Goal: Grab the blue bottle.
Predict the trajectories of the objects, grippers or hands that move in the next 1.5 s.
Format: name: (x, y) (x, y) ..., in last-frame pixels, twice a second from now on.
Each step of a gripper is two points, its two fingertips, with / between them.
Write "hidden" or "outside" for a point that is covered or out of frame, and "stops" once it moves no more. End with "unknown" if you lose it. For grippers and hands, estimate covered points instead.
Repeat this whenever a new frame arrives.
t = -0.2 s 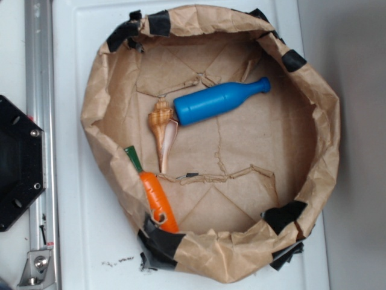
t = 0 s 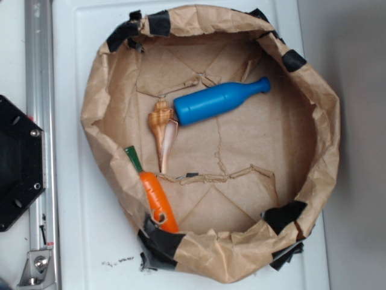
black robot gripper: outside (105, 74)/(122, 160) (188, 65)/(208, 128) (216, 68)/(229, 133)

